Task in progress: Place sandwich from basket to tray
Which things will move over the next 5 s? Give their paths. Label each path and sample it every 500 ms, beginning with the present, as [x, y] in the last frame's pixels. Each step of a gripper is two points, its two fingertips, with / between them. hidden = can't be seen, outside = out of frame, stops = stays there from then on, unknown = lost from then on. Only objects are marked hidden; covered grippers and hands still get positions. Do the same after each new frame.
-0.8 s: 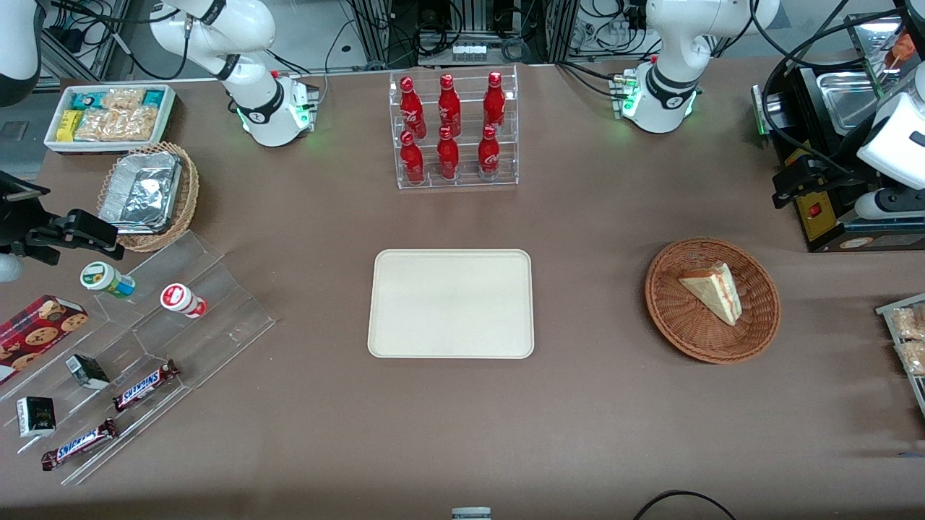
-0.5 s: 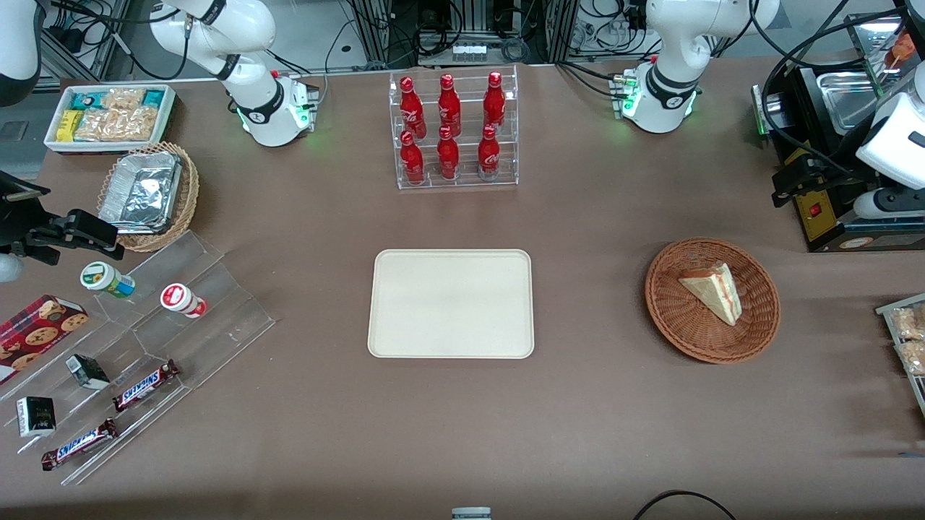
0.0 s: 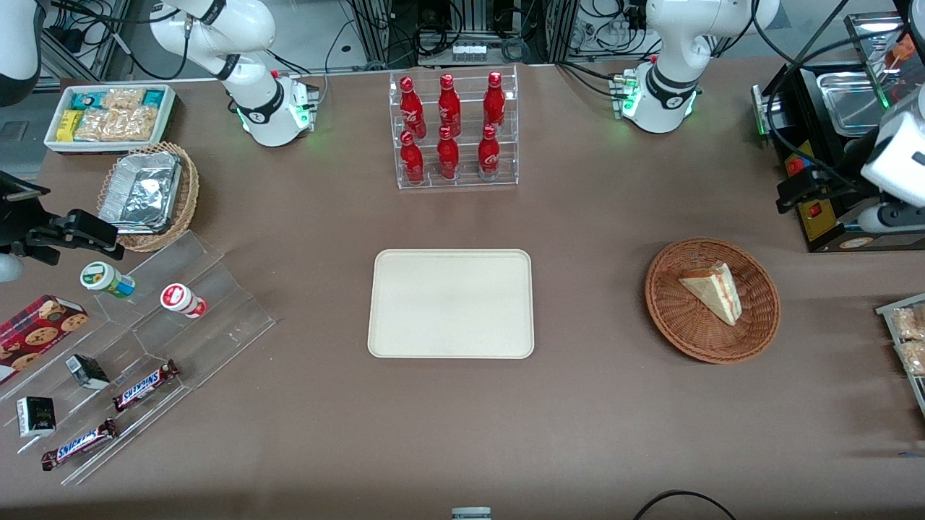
triangular sandwich: [714, 292] [714, 292] [714, 292] [714, 292] [714, 292] [714, 294] [718, 290] [675, 289] [596, 304] [529, 310] [501, 306]
gripper: [782, 208]/[842, 202] [794, 255]/[845, 243] [748, 282]/[785, 263] [723, 287]/[752, 264] [714, 296]/[743, 274] [699, 300]/[723, 281] [710, 284]/[720, 277] [666, 280]/[676, 275] [588, 286]/[597, 284] [508, 294]/[516, 294] [498, 296]/[507, 297]

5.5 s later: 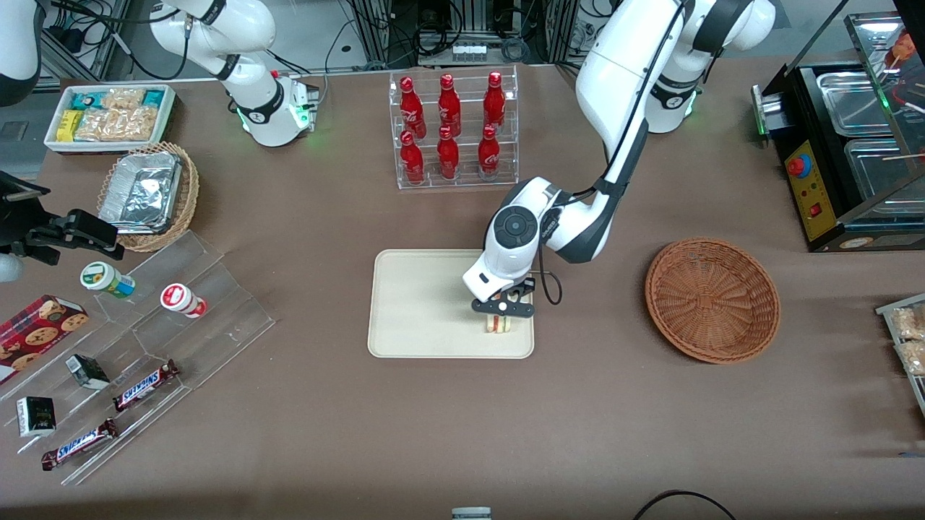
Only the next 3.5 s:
gripper: [494, 295]/[506, 296] [486, 295]/[512, 297] [488, 298]/[528, 301] [564, 293]/[611, 290] [675, 276]/[727, 277] [724, 240]/[777, 239] [749, 217]/[806, 214] [741, 212]/[800, 209]

